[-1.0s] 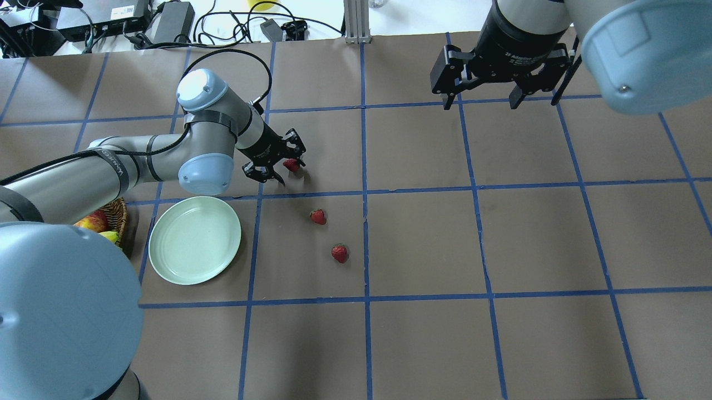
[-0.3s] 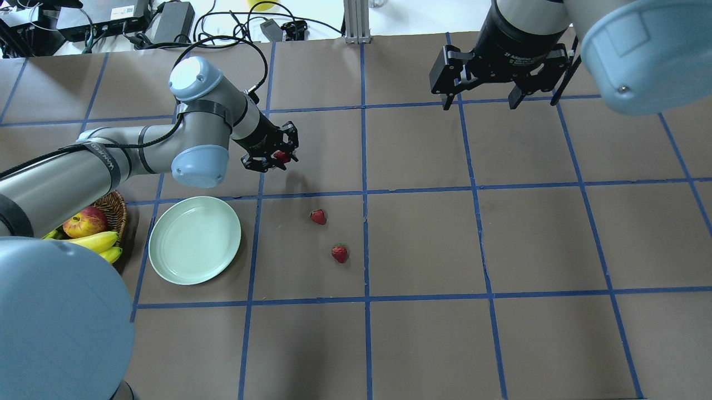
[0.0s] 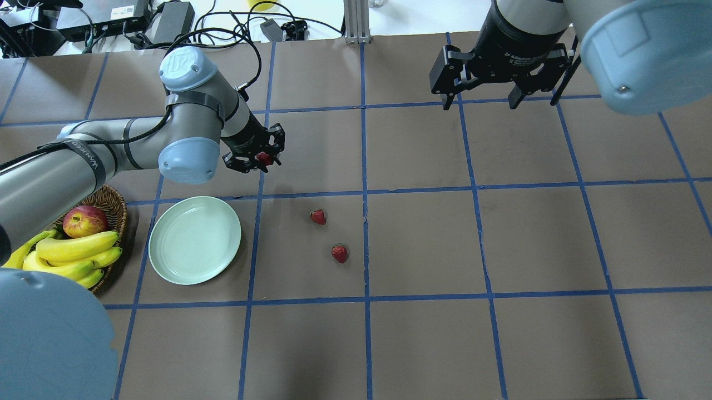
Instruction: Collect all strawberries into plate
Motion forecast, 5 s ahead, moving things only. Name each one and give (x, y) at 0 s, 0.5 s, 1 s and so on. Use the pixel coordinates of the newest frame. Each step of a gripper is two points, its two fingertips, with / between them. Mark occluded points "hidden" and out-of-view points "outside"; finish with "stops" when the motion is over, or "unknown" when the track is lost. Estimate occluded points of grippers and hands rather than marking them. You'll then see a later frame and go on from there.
red strawberry: (264, 159) (218, 195) (185, 228) (172, 237) (173, 230) stops
red strawberry: (318, 217) (318, 217) (318, 217) (318, 217) (318, 217) (318, 217) (318, 217) (317, 215) (314, 210) (290, 194) (211, 195)
robot's left gripper: (254, 173)/(266, 167) (208, 207)/(222, 203) (174, 230)/(193, 226) (173, 207)/(213, 195) (232, 191)/(268, 171) (278, 199)/(308, 174) (293, 217)/(321, 194) (303, 223)/(320, 209) (306, 215)/(317, 206) (264, 190)/(276, 183) (192, 202)/(206, 198)

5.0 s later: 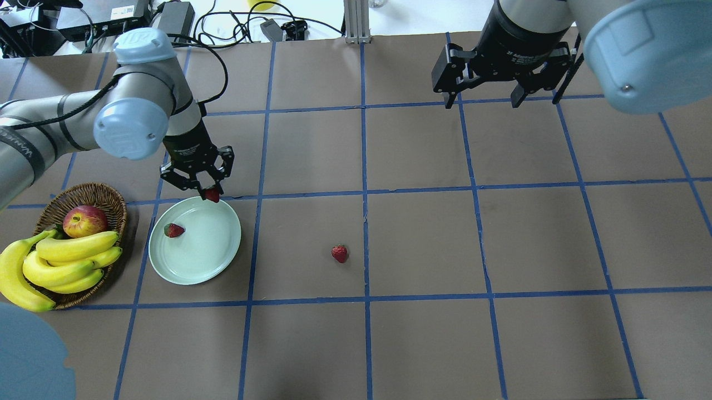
red strawberry: (211, 194) (191, 240) (188, 272) stops
red strawberry: (339, 253) (339, 253) (339, 253) (339, 253) (334, 248) (322, 233) (298, 213) (220, 203) (208, 214) (210, 226) (210, 226)
robot's left gripper: (192, 202)/(207, 197) (172, 218)/(205, 208) (225, 214)/(264, 197) (290, 238)/(325, 217) (308, 262)/(343, 243) (321, 265)/(337, 256) (299, 224)/(310, 219) (213, 213)/(226, 210) (192, 217)/(216, 212) (166, 169)/(214, 162) (160, 144)/(214, 139)

